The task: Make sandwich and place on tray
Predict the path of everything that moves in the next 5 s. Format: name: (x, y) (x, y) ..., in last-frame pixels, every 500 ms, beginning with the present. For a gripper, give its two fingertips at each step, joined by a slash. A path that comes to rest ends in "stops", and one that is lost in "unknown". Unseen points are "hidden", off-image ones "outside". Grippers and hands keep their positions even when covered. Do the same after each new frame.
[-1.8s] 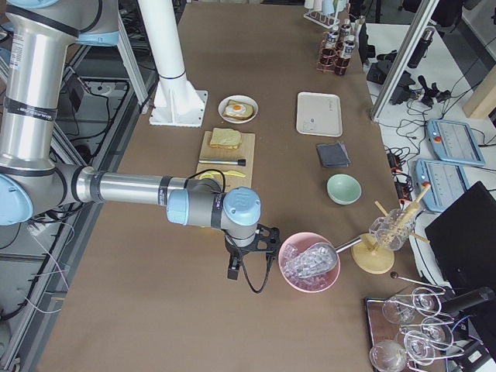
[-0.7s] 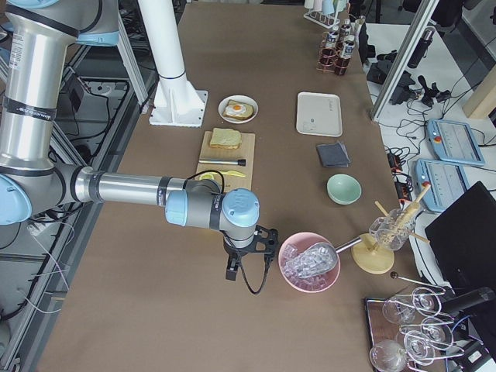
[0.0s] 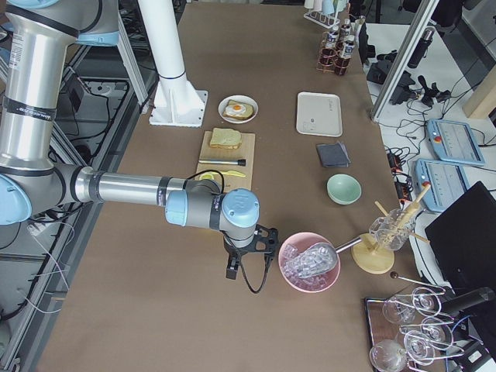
robot's left gripper: outside outside outside outside outside/(290, 1) (289, 21)/(286, 26) (278, 49)/(277, 53) (272, 59)/(270, 64) stops
robot's right gripper: (239, 245)/(233, 272) (241, 243)/(235, 270) (255, 234)/(255, 261) (269, 209)/(274, 235) (276, 178)/(279, 203) (271, 152)/(270, 174) (250, 141)/(246, 160) (231, 136)/(228, 153) (221, 137)/(218, 151) (217, 141)/(215, 149) (218, 141)/(216, 148)

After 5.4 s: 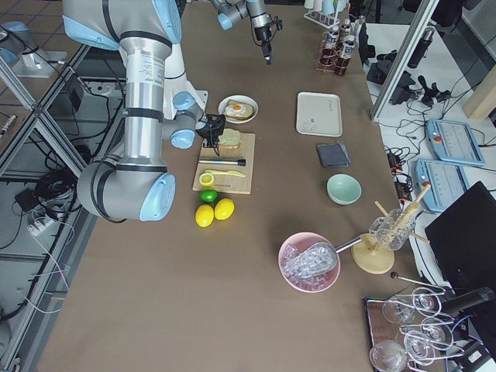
plain bread slice: (226, 138) (232, 124) (238, 111) (244, 98) (243, 99) (242, 100) (240, 102) (240, 103) stops
robot's right gripper: (219, 140)/(219, 141) (225, 129)/(225, 129) (232, 108)/(232, 109) (235, 97)/(235, 98) (233, 102)/(232, 102) (231, 102)/(230, 103) (232, 100)/(232, 101) (232, 103)/(232, 104) (230, 106)/(230, 106) (229, 107)/(229, 108) (231, 103)/(229, 112)

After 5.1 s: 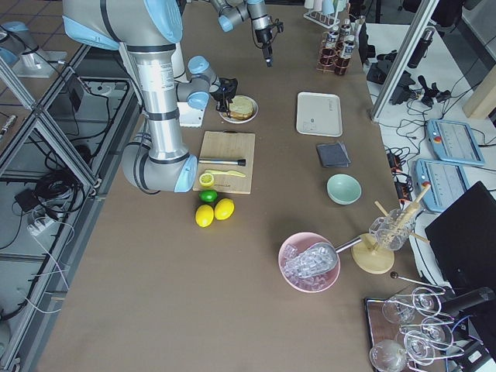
robot's left gripper: (272, 63)/(270, 67) (269, 65)/(267, 70) (260, 72)/(260, 77) (248, 82)/(248, 86) (244, 89)/(244, 92) (244, 93)/(244, 96) (241, 95)/(241, 98) stops
robot's right gripper: (232, 101)/(229, 112) (249, 99)/(244, 115) (271, 109)/(268, 125) (282, 124)/(283, 140) (283, 137)/(286, 154) stops

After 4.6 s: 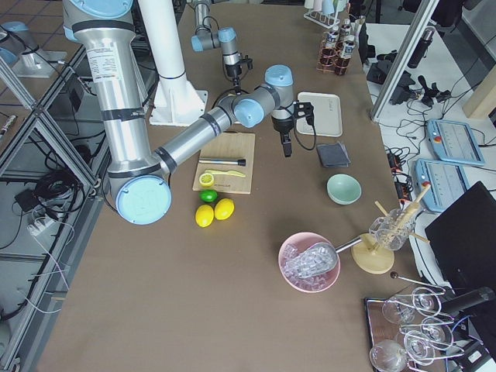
plain bread slice: hidden hidden (253, 100) (271, 100) (299, 100) (315, 102) (319, 106) (324, 109) stops
round white plate: hidden hidden (253, 103) (270, 103) (299, 103) (314, 105) (317, 108) (320, 112) stops
bread slice with fried egg: hidden hidden hidden hidden (312, 105) (314, 106) (318, 110) (322, 113) stops
robot's left gripper: (240, 98)/(240, 99) (240, 98)/(240, 98) (247, 96)/(247, 96) (267, 87)/(267, 87) (296, 89)/(296, 89) (319, 92)/(319, 92) (320, 96)/(320, 96) (320, 93)/(321, 97) (312, 77)/(313, 83) (300, 49)/(299, 55) (296, 14)/(293, 20)
robot's right gripper: (284, 139)/(287, 156) (284, 140)/(287, 157) (286, 142)/(289, 159) (280, 152)/(282, 170) (280, 162)/(283, 181) (281, 167)/(285, 187) (282, 172)/(285, 192) (282, 179)/(284, 200) (277, 190)/(278, 210) (266, 220)/(267, 244) (252, 240)/(254, 267)

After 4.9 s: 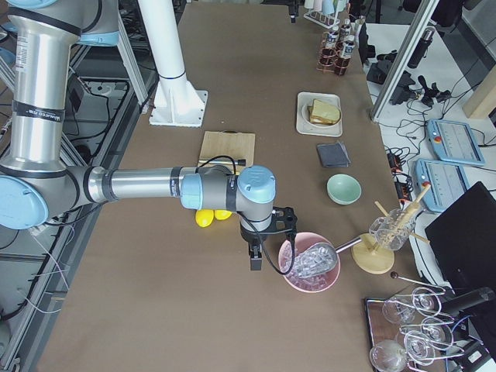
robot's left gripper: (297, 18)/(294, 24) outside/(286, 2) outside outside outside stops
robot's right gripper: (254, 238)/(255, 265) (246, 246)/(246, 275) (246, 245)/(245, 273) (247, 244)/(246, 272) (243, 242)/(241, 269) stops

